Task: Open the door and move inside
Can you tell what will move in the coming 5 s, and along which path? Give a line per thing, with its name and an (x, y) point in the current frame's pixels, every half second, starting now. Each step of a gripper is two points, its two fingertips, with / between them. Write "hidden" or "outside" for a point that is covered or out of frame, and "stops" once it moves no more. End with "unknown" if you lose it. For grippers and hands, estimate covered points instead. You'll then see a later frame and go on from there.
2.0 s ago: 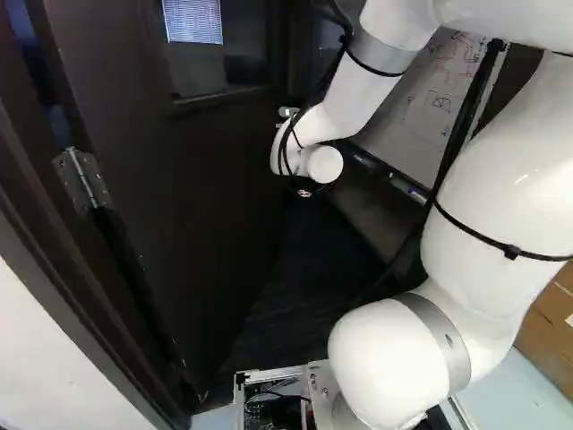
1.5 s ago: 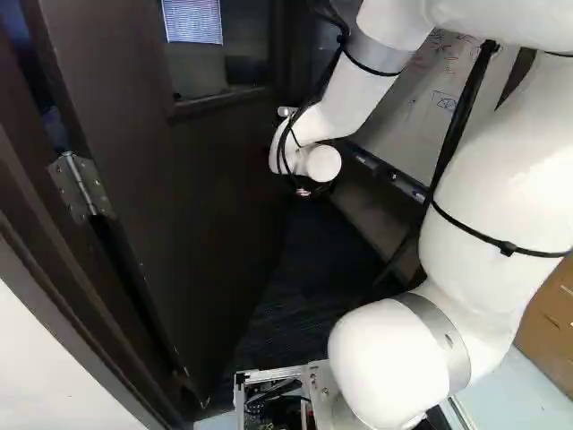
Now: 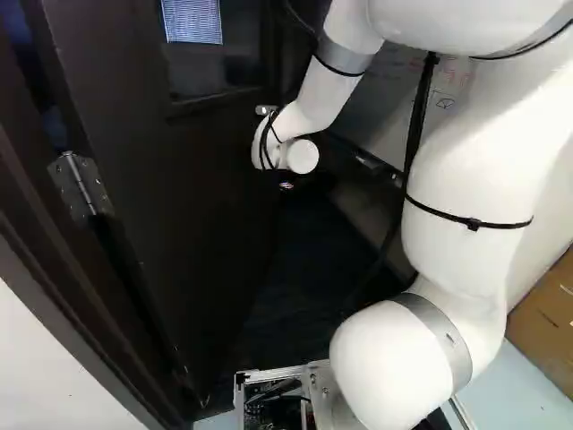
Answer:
dark brown door with window: (175, 152) (168, 154) (162, 155) (156, 156) (150, 157) (144, 158) (139, 159) (135, 160) stops
robot's right gripper: (251, 146)/(284, 146) (239, 148)/(272, 147) (226, 149)/(259, 146) (213, 149)/(246, 144) (200, 150)/(232, 143) (186, 155)/(218, 145) (174, 160)/(205, 148) (163, 165)/(194, 150) (159, 167)/(189, 151) (169, 167)/(199, 151) (181, 169)/(211, 153)

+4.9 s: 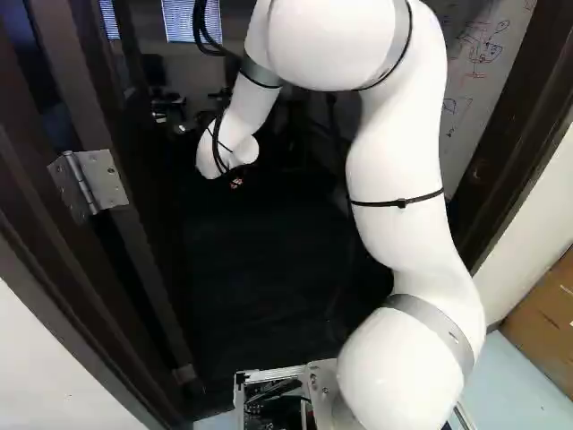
robot's right gripper: (179, 168)/(209, 153) (191, 170)/(222, 155) (203, 173)/(235, 159) (214, 175)/(248, 163) (225, 172)/(261, 164) (236, 168)/(274, 162) (240, 168)/(279, 163) (256, 174)/(294, 169) (279, 185)/(317, 182) (293, 193)/(331, 190) (297, 195)/(335, 193)

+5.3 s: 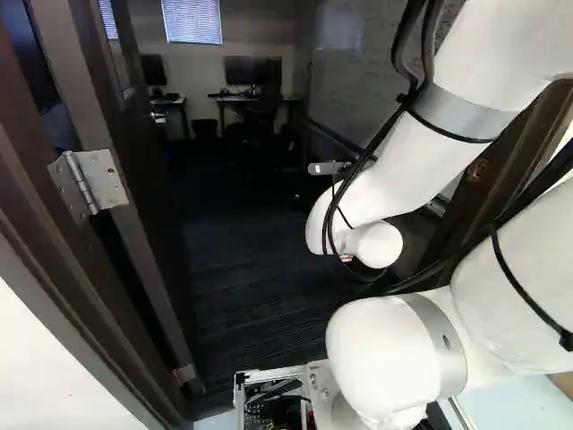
dark brown door with window: (132, 161) (132, 161) (121, 169) (104, 185) (90, 204) (80, 223) (75, 235) (75, 240) (74, 244) (71, 264) (64, 306)

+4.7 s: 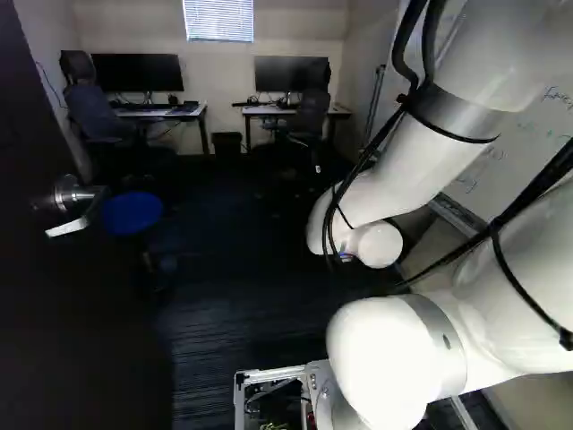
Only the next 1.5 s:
dark brown door with window: (69, 273) (61, 328) (51, 361) (49, 366)

